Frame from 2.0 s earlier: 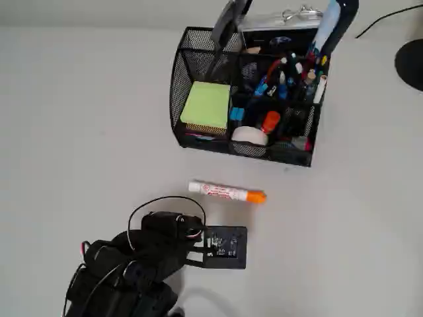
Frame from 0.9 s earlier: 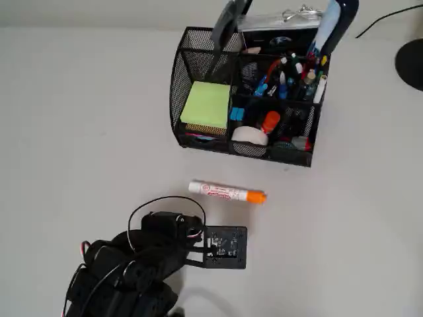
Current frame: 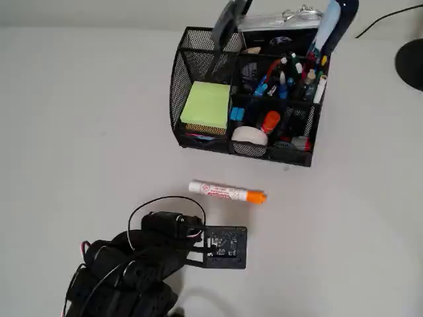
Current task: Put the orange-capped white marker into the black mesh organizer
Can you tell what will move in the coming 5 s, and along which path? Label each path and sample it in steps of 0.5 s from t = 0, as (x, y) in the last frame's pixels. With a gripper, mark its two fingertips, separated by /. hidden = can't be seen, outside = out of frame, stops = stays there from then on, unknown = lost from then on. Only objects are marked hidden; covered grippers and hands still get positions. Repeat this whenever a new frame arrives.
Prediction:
orange-capped white marker: (227, 192) (227, 192) (227, 192) (227, 192) (229, 190) (230, 159) (236, 100) (234, 83) (232, 66) (241, 64) (257, 76)
gripper: (198, 233)/(198, 233) (195, 230)/(195, 230) (204, 225)/(207, 203) (220, 212)/(227, 193) (228, 207)/(230, 199) (219, 179)/(218, 171) (247, 90)/(241, 81) (263, 55)/(254, 49) (273, 59)/(262, 52) (283, 63)/(235, 35) (277, 73)/(243, 27)

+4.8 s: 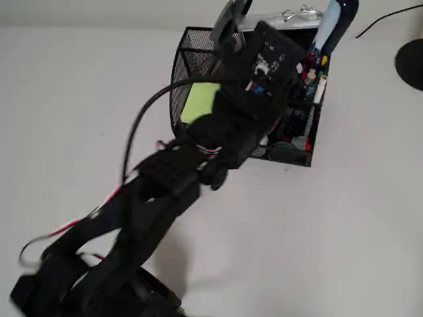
gripper: (291, 69)/(245, 28) (224, 151)/(224, 146) (189, 216)/(189, 216) (192, 233)/(192, 233) stops

